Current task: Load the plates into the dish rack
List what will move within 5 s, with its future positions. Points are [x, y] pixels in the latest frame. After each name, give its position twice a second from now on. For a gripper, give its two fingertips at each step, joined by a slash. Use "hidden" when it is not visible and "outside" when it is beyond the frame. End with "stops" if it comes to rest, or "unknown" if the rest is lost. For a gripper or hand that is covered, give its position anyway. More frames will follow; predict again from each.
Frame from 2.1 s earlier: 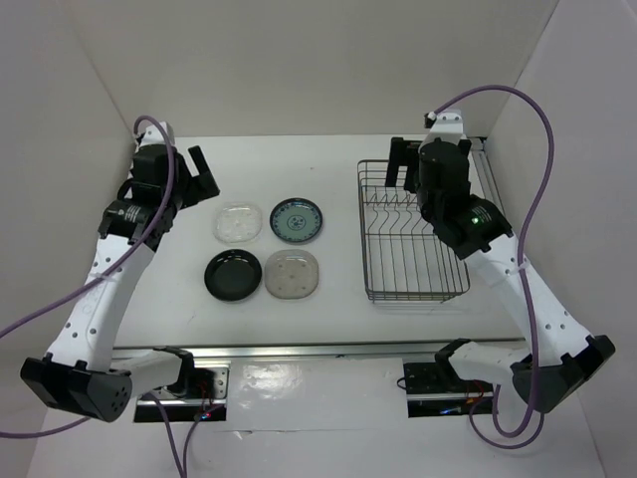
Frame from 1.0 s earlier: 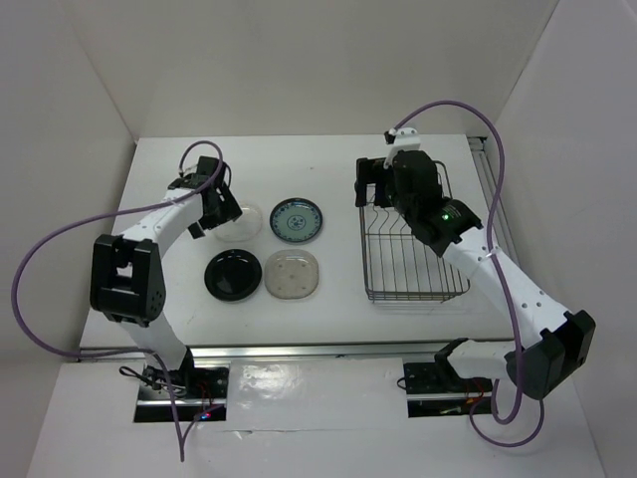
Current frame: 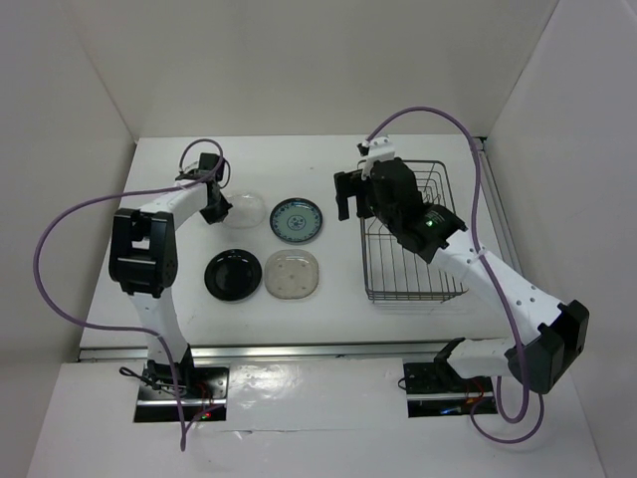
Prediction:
clear glass plate: [243, 211] [244, 194] [293, 189] [299, 188] [320, 184] [353, 183] [396, 191] [394, 196] [384, 204] [379, 207] [379, 207]
robot's left gripper: [219, 220]/[219, 220] [215, 190]/[215, 190] [268, 196]/[268, 196] [271, 187]/[271, 187] [275, 191]/[276, 191] [249, 206]/[278, 200] [249, 208]/[279, 201] [249, 208]/[279, 201] [249, 208]/[279, 201] [256, 216]/[284, 209] [264, 225]/[286, 219]
robot's right gripper: [338, 197]/[374, 187] [315, 208]/[345, 192] [299, 199]/[326, 180] [317, 186]/[340, 175] [316, 191]/[319, 189] [394, 174]/[399, 174] [412, 187]/[416, 188] [406, 189]/[410, 190] [392, 197]/[402, 198] [379, 192]/[411, 196] [385, 172]/[421, 179]

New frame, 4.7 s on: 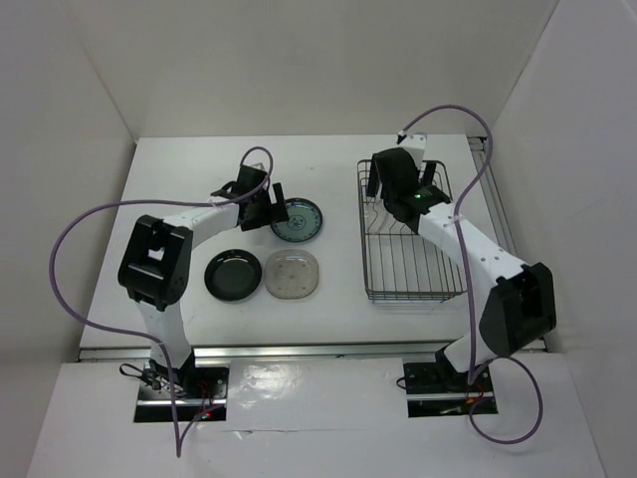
blue patterned plate: [297, 220] [297, 220] [304, 215] [296, 202] [298, 197] [311, 198] [348, 176] [387, 176] [409, 183] [404, 195] [397, 200]
robot's left gripper: [260, 225]/[287, 218] [266, 224]/[285, 219] [276, 220]/[280, 219] [263, 217]/[263, 217] [273, 187]/[273, 187] [284, 191]/[284, 191] [273, 192]/[291, 190] [261, 206]/[287, 197] [253, 212]/[280, 202] stops
robot's right gripper: [381, 184]/[415, 189] [382, 172]/[419, 178] [383, 170]/[420, 177] [352, 190]/[385, 186] [332, 190]/[357, 179] [334, 188]/[334, 188] [369, 174]/[369, 174] [433, 167]/[433, 167] [440, 178]/[440, 178] [429, 191]/[429, 191] [422, 192]/[425, 193]

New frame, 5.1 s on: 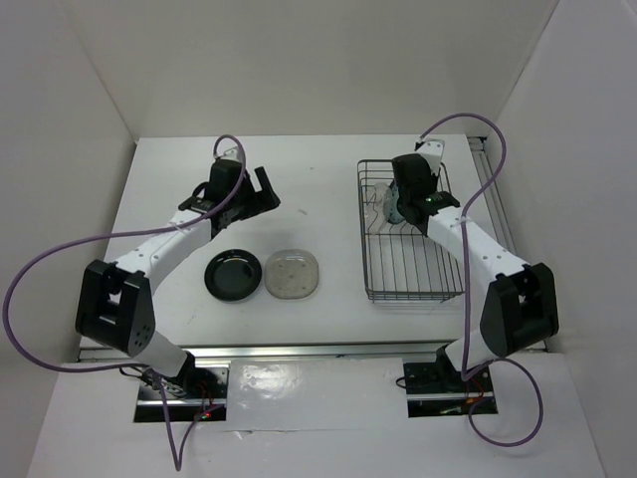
black plate: [233, 275] [233, 275] [233, 275] [233, 275] [235, 271] [235, 271] [238, 265] [234, 253] [251, 233] [278, 231] [289, 222]
robot's left gripper: [250, 210]/[278, 200] [228, 220]/[256, 205] [197, 279]/[222, 256] [196, 309]/[219, 286] [201, 300]/[220, 280] [205, 290]/[220, 274] [213, 279]/[216, 276] [211, 261]/[211, 261] [219, 237]/[219, 237] [249, 231]/[249, 231] [251, 232]/[251, 232]
robot's right gripper: [417, 192]/[427, 194] [407, 185]/[442, 192] [410, 170]/[446, 180] [392, 175]/[428, 181] [382, 175]/[418, 179] [379, 175]/[416, 179] [382, 174]/[419, 178] [377, 174]/[414, 176] [339, 186]/[368, 176] [308, 221]/[327, 207] [301, 233]/[301, 233]

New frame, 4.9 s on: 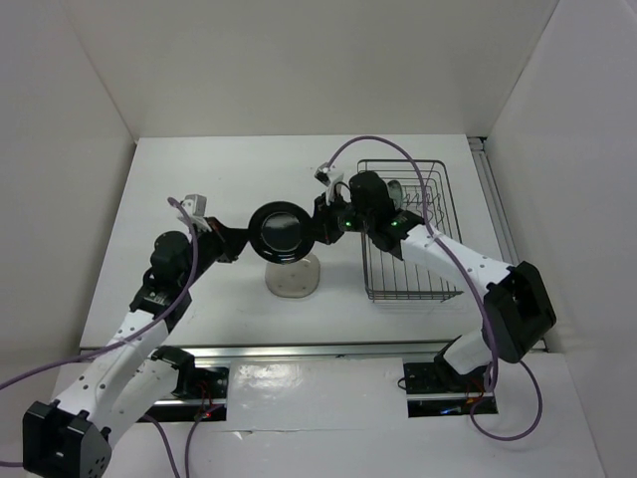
black plate: [282, 232] [319, 184] [435, 151] [422, 177] [415, 189] [411, 196] [403, 204] stops
smoky translucent plate: [293, 273] [293, 273] [293, 273] [293, 273] [293, 273] [293, 273] [293, 273] [293, 273] [293, 273] [294, 271] [296, 260]
robot's left gripper: [252, 231]/[252, 231] [236, 236]/[262, 230] [224, 247]/[252, 235] [222, 248]/[251, 236] [222, 248]/[251, 236] [222, 247]/[251, 236] [222, 247]/[251, 235] [234, 248]/[261, 238] [254, 265]/[276, 260] [273, 263]/[273, 263] [272, 247]/[272, 247]
robot's right gripper: [301, 232]/[301, 232] [334, 195]/[336, 195] [451, 169]/[453, 169] [434, 189]/[435, 190] [430, 192]/[432, 193] [426, 199]/[427, 200] [417, 199]/[431, 202] [421, 196]/[444, 202] [430, 178]/[457, 187] [423, 178]/[451, 187] [349, 206]/[373, 198]

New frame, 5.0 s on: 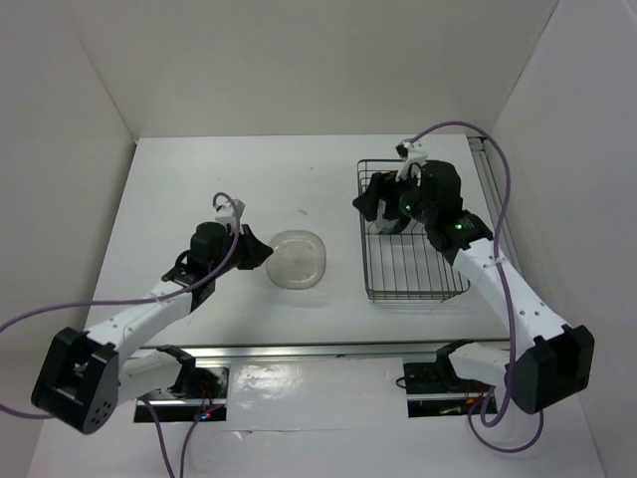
smoky translucent plate: [296, 260] [302, 261] [303, 252] hidden hidden [431, 188] [428, 191] [423, 196] [416, 202] [412, 206] [412, 206]
robot's left gripper: [271, 249]/[271, 249] [280, 247]/[280, 247] [272, 243]/[284, 245] [268, 249]/[292, 250] [269, 250]/[293, 251] [270, 252]/[294, 254] [271, 253]/[294, 254] [272, 253]/[295, 255] [271, 253]/[294, 255] [272, 253]/[295, 256] [267, 250]/[292, 250]
robot's right gripper: [353, 202]/[378, 195] [314, 248]/[332, 235] [317, 244]/[319, 243] [420, 176]/[423, 176] [454, 179]/[456, 180] [452, 189]/[455, 189] [448, 191]/[451, 192] [440, 193]/[443, 193] [429, 194]/[449, 198] [425, 191]/[459, 198] [414, 173]/[449, 181]

